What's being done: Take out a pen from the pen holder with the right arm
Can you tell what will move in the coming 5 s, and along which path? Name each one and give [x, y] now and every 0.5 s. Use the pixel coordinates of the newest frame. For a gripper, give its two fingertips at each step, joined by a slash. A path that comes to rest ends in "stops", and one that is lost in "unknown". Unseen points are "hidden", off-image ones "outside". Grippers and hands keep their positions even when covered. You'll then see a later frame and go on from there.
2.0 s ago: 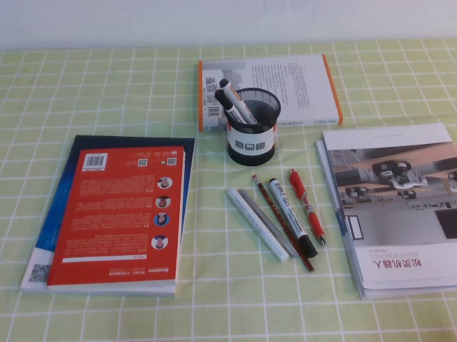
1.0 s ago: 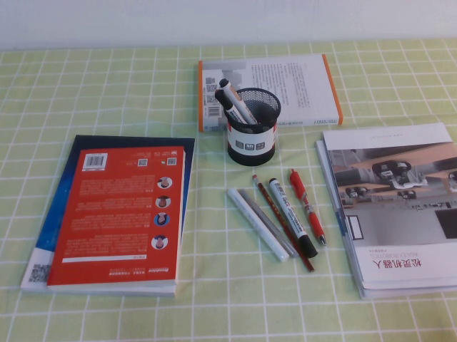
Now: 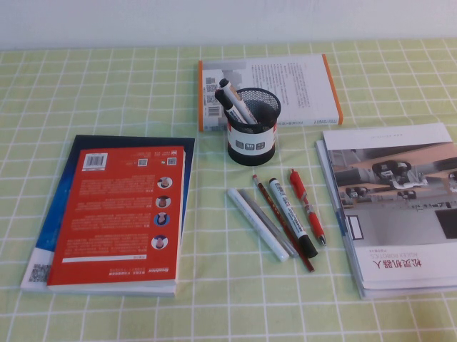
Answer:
black robot gripper: outside outside outside outside [232, 148]/[239, 143] [224, 141]/[238, 133] [215, 132]/[236, 122] [212, 118]/[237, 107] [215, 109]/[235, 99] [219, 105]/[230, 98] [220, 103]/[228, 97]

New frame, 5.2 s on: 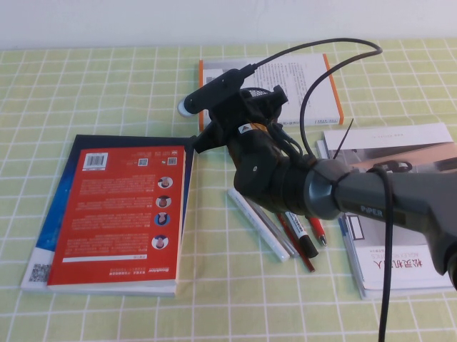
white marker with black cap: hidden hidden hidden [193, 61] [248, 160] [247, 184] [246, 208] [245, 227] stops
black robot gripper: [220, 103]/[228, 97] [217, 93]/[226, 87] [201, 66]/[211, 61] [185, 38]/[196, 34] [231, 122]/[242, 118] [228, 149]/[240, 144] [225, 176]/[237, 170] [223, 198]/[235, 192] [221, 202]/[233, 196] [242, 196]/[256, 189] [278, 183]/[295, 176]

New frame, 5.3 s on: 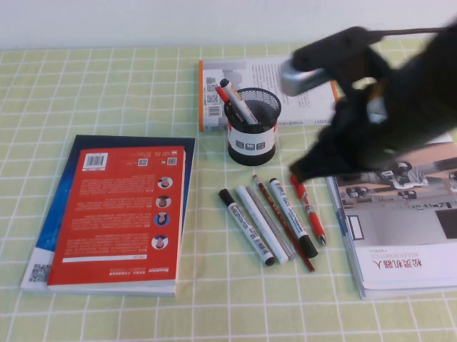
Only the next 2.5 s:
black robot gripper: [300, 175]/[318, 167] [398, 221]/[417, 214] outside outside outside outside

